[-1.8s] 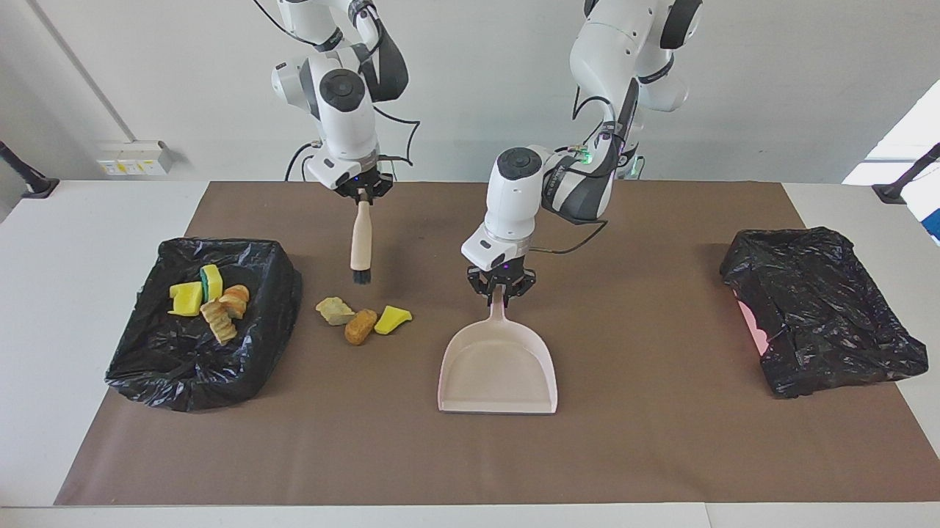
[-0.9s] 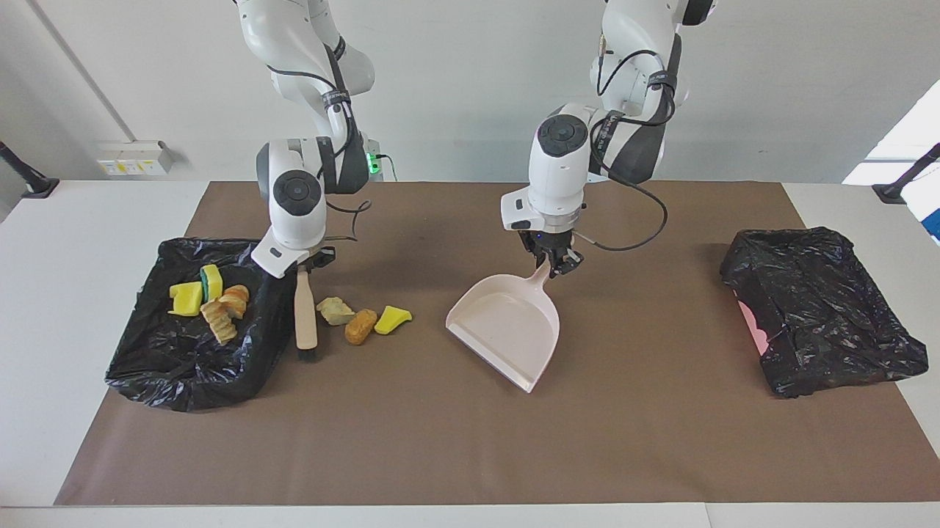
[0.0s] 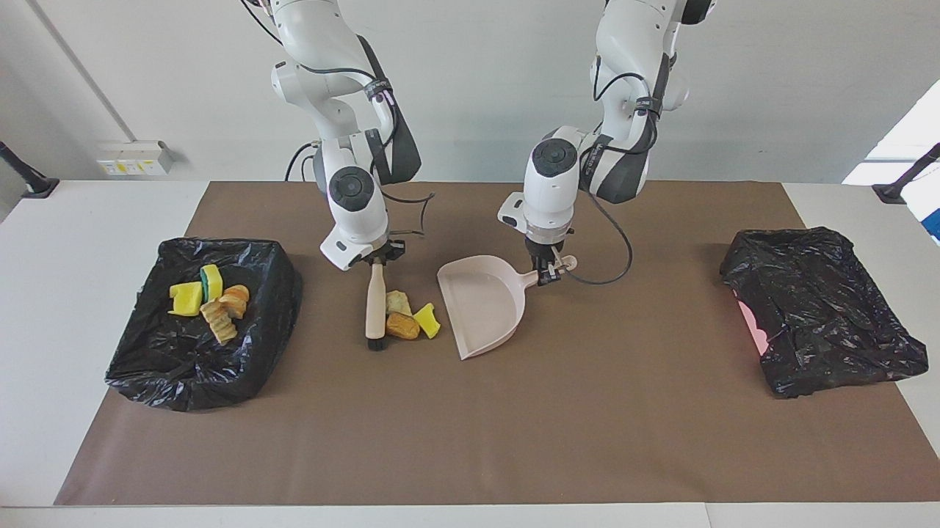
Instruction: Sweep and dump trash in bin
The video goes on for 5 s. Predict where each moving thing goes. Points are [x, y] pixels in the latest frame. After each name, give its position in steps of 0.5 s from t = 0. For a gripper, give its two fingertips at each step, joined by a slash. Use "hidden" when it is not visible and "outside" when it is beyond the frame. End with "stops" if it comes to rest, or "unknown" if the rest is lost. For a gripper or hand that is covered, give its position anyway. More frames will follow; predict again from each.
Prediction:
beige hand brush with black bristles: [376, 304] [407, 296] [452, 282] [438, 259] [423, 241] [444, 235] [453, 239] [459, 241] stops
pale pink dustpan: [489, 301] [491, 296] [493, 295] [499, 293] [541, 285] [643, 272] [759, 263] [832, 252] [856, 249] [866, 249] [876, 248]
beige pastry piece: [397, 305] [426, 301] [474, 292] [480, 290] [521, 281] [623, 269] [737, 262] [805, 252] [824, 249] stops
brown oval bread piece: [402, 326] [432, 326] [475, 321] [481, 318] [522, 311] [630, 300] [768, 291] [837, 279] [849, 276] stops
yellow sponge scrap: [426, 320] [454, 320] [499, 318] [505, 317] [547, 310] [657, 298] [789, 284] [861, 272] [878, 270] [885, 271] [888, 272]
robot's left gripper: [538, 274]/[542, 284] [540, 272]/[544, 282] [540, 271]/[544, 281] [543, 271]/[546, 282] [590, 265]/[593, 277] [707, 250]/[713, 262] [819, 229]/[832, 239] [899, 201]/[913, 210] [928, 205]/outside [939, 202]/outside outside
robot's right gripper: [373, 262]/[383, 262] [402, 257]/[413, 255] [443, 242]/[452, 240] [419, 213]/[430, 211] [416, 201]/[426, 200] [440, 196]/[450, 196] [452, 206]/[461, 206] [455, 208]/[465, 208] [454, 212]/[474, 212] [445, 208]/[482, 207] [396, 215]/[437, 216]

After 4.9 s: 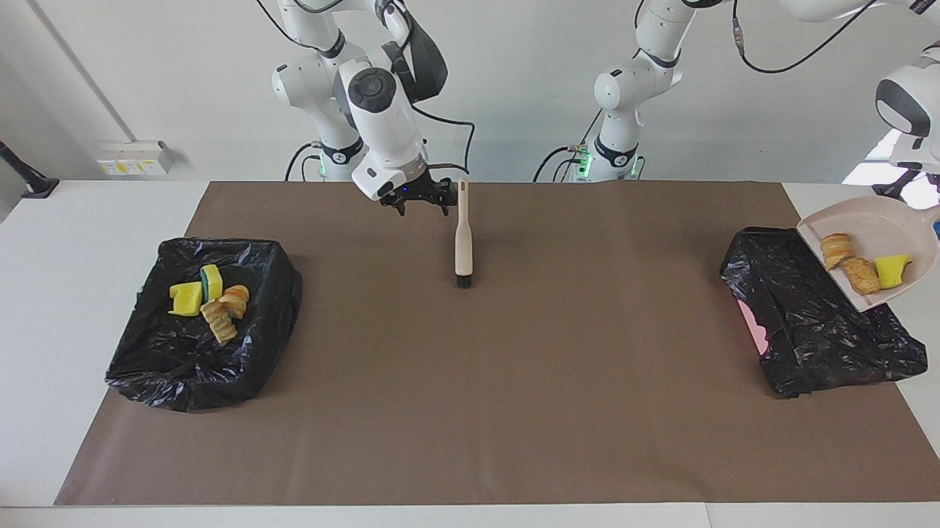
pale pink dustpan: [874, 248] [886, 248] [891, 242] [870, 249] [788, 279] [681, 311] [590, 335] [517, 359] [480, 371] [476, 378] [474, 377]
beige pastry piece: [837, 249] [788, 261] [793, 262] [793, 263] hidden [793, 263] stops
brown oval bread piece: [861, 276] [814, 292] [817, 295] [817, 295] hidden [817, 295] stops
yellow sponge scrap: [891, 270] [873, 281] [851, 295] [852, 296] hidden [853, 296] stops
robot's left gripper: outside outside outside outside [819, 220]/[836, 227] [693, 248]/[709, 253] [590, 271]/[605, 273] [508, 295]/[523, 296] [468, 310]/[482, 310] [467, 318]/[481, 318] [455, 314]/[490, 314]
robot's right gripper: [406, 212]/[446, 212] [334, 221]/[376, 225] [257, 211]/[308, 218] [232, 188]/[285, 194] [231, 186]/[283, 188] [221, 188]/[275, 188] [216, 186]/[270, 187] [216, 186]/[270, 187] [215, 186]/[269, 187] [212, 180]/[267, 181] [211, 179]/[266, 180]

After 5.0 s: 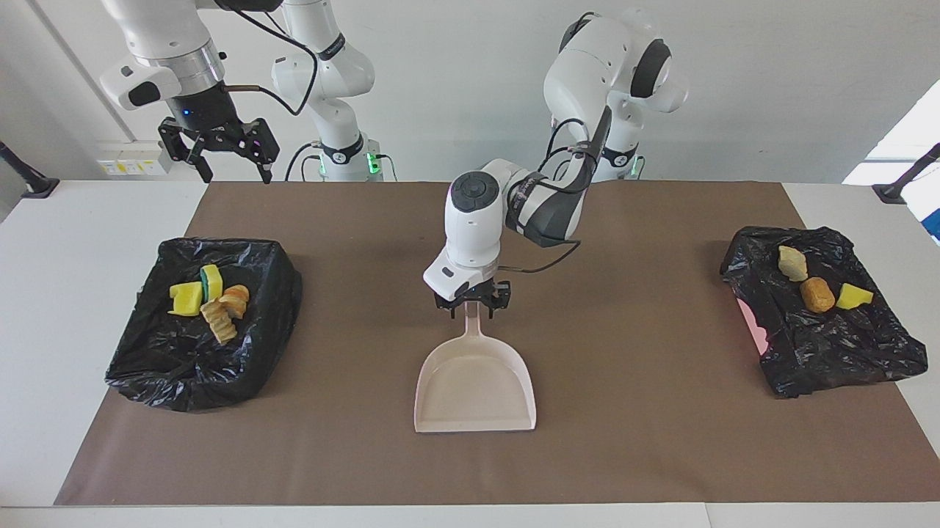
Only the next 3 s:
robot's left gripper: [456, 315]/[489, 315] [538, 257]/[586, 262] [665, 197]/[717, 204] [735, 156]/[790, 161] [747, 154]/[804, 160] [745, 145]/[801, 151] [741, 144]/[796, 150]

